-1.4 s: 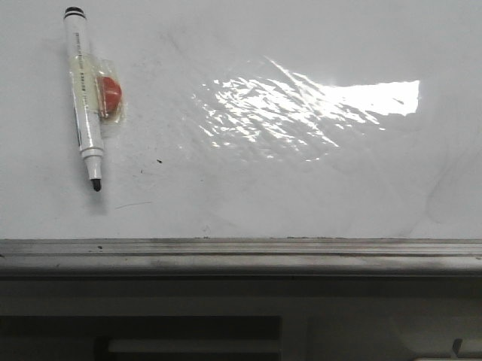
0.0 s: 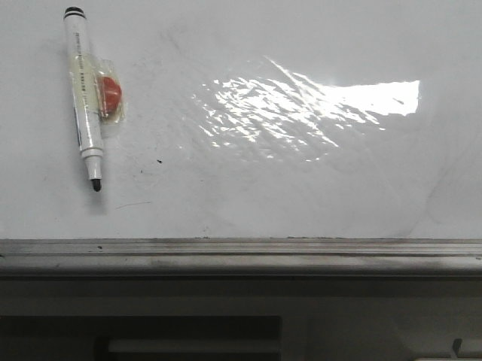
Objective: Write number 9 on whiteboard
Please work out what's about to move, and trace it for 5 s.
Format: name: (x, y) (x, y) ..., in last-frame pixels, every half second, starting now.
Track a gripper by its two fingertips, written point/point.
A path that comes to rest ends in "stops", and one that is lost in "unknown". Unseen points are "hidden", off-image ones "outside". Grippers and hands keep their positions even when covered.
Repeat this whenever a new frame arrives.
white marker with taped red magnet: (85, 98) (85, 98) (85, 98) (82, 96) (74, 92) (83, 73) (163, 85) (186, 81) (188, 78) (186, 83) (218, 36)
left gripper: outside outside outside outside outside (104, 133)/(82, 148) (125, 216)/(118, 190) (138, 224)/(135, 188) (140, 220)/(138, 184) (134, 225)/(134, 187) outside
right gripper: outside outside outside outside outside outside outside (343, 109)/(320, 36) (187, 141)/(205, 95) (125, 153)/(155, 126) outside

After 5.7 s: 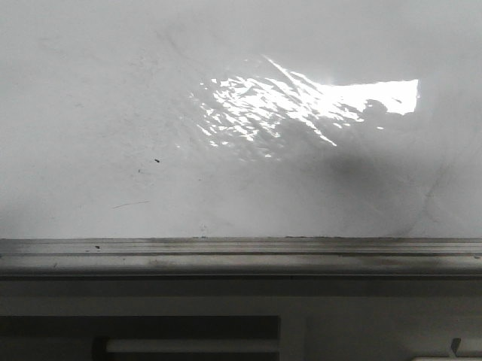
white marker with taped red magnet: hidden (348, 2) (362, 37) (362, 45) (387, 68) (416, 56) (338, 12) (232, 19) (239, 30) (252, 38) (239, 78)
left gripper: outside outside outside outside outside outside outside (254, 194)/(235, 133) (250, 200)/(242, 165) (256, 201)/(249, 167) (235, 251)/(227, 214)
right gripper: outside outside (348, 42)/(360, 29) (348, 52)/(362, 37) (366, 90)/(379, 74) outside outside (223, 33)/(237, 13) (217, 56)/(237, 32) (232, 63)/(250, 39) outside

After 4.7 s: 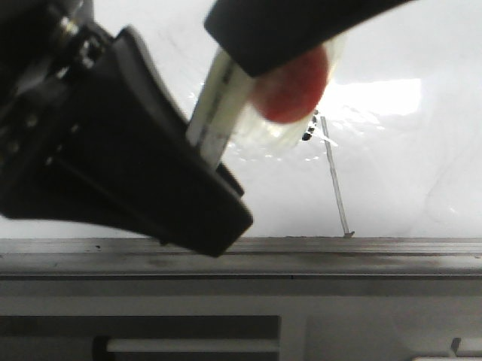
white marker with taped red magnet: (242, 65) (236, 86) (180, 20) (188, 68) (187, 79) (186, 91) (189, 104) (197, 118) (204, 127) (207, 126) (208, 126)
left gripper: (236, 238)/(232, 199) (235, 259)/(224, 224) (217, 84)/(192, 94) (227, 134)/(203, 143) (229, 139)/(203, 150) (232, 144)/(203, 156) (240, 144)/(201, 162) (255, 135)/(196, 165) (224, 122)/(152, 160) (163, 111)/(92, 150) outside

